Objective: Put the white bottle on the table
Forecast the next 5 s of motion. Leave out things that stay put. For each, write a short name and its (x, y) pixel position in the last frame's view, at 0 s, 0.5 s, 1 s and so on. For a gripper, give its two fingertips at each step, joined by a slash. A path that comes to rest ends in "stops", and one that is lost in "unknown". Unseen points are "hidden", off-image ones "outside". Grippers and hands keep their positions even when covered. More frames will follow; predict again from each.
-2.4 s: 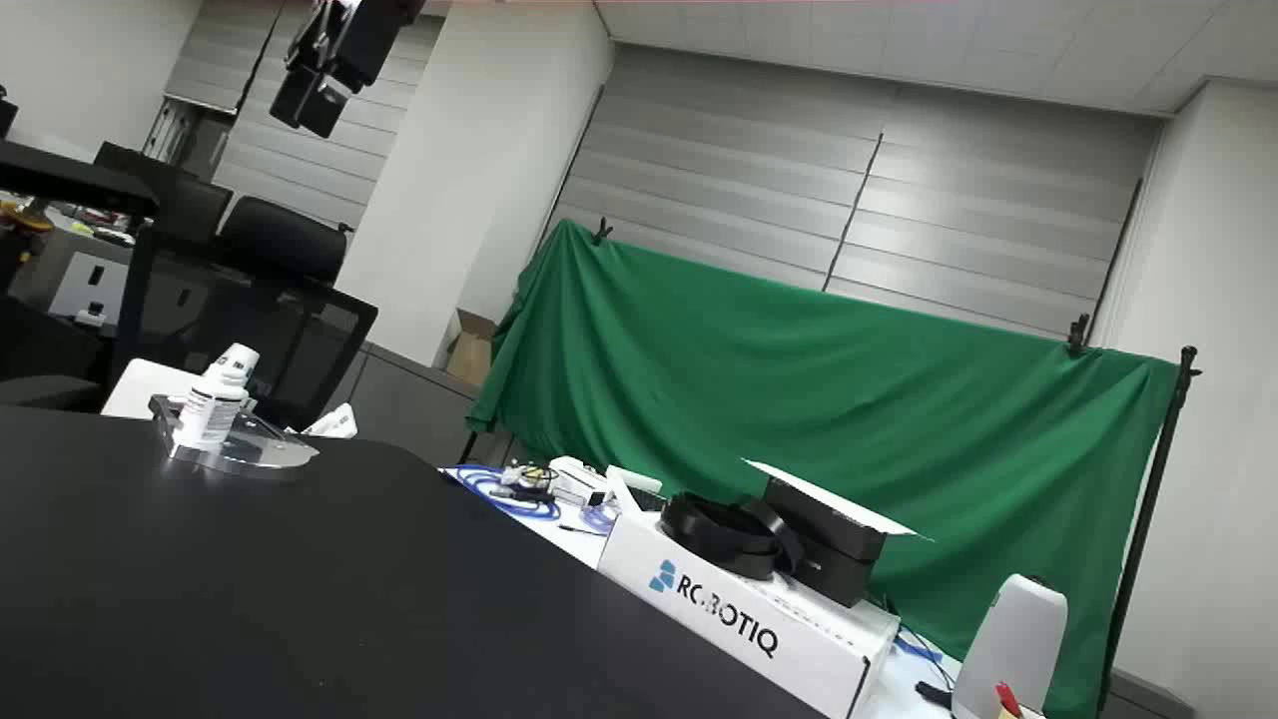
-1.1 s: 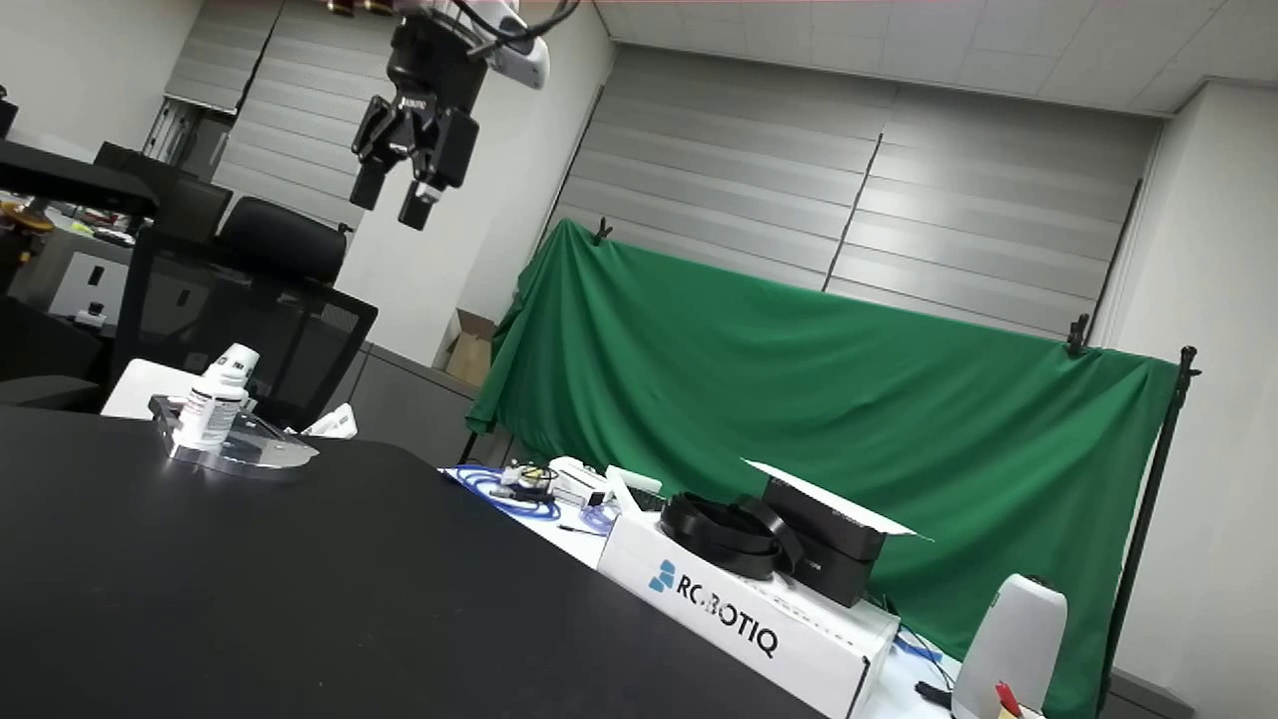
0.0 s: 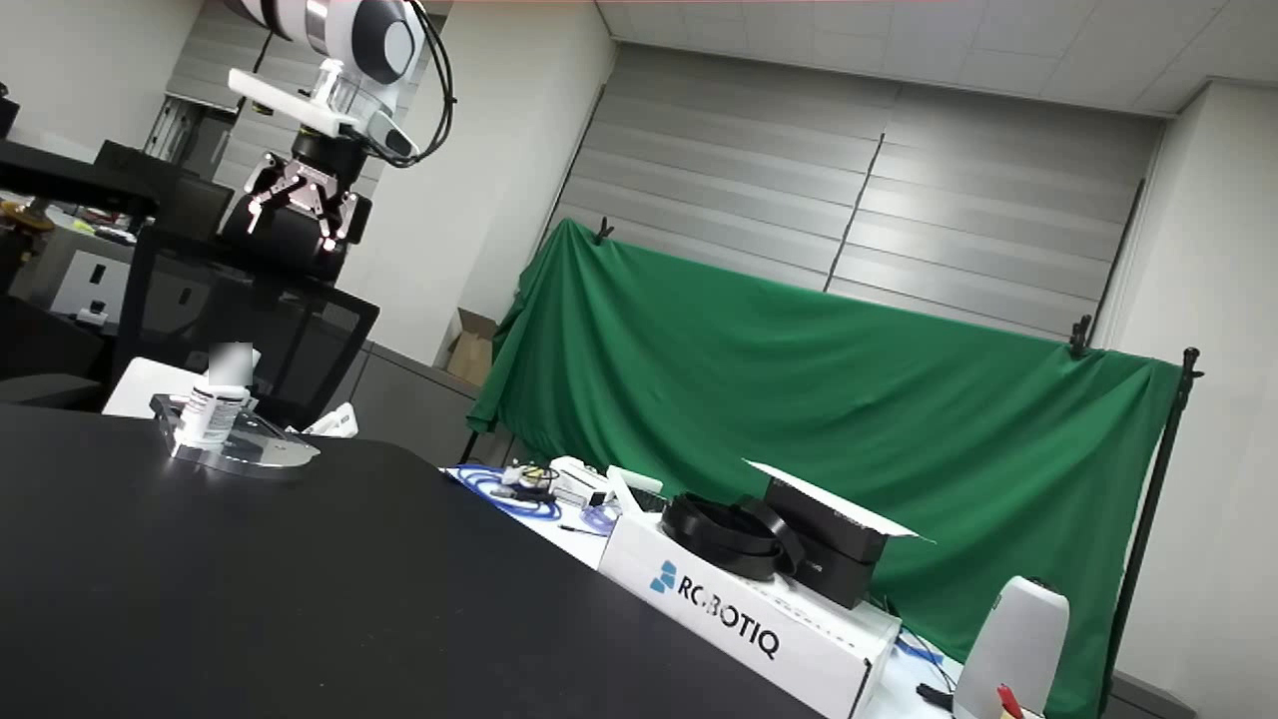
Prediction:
gripper: (316, 266)/(261, 238) (323, 269)/(268, 241) (360, 295)/(301, 274) (352, 330)/(297, 308) (291, 325)/(234, 301) (285, 332)/(225, 309) (286, 333)/(226, 311) (279, 331)/(219, 307) (283, 341)/(222, 319) (279, 359)/(220, 338) (263, 375)/(205, 354)

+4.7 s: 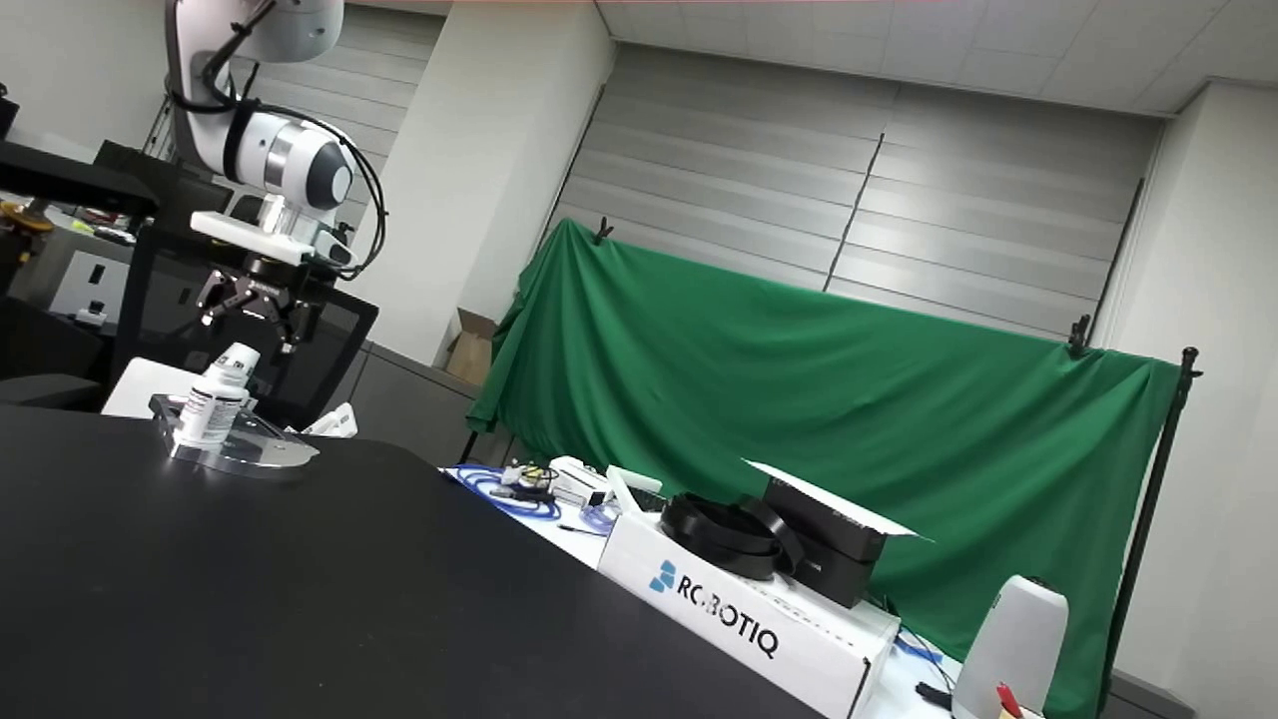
white pill bottle: (208, 411) (208, 411) (208, 411) (218, 409) (228, 406) (259, 408) (313, 435) (388, 483) (389, 548) (387, 604) (373, 617)
gripper: (274, 365)/(215, 344) (259, 378)/(201, 357) (250, 377)/(192, 355) (234, 378)/(201, 365) (238, 380)/(211, 370) (280, 377)/(254, 370) (325, 401)/(301, 392) (421, 455)/(400, 442) (440, 530)/(419, 509) (411, 566)/(391, 542) (421, 557)/(383, 515)

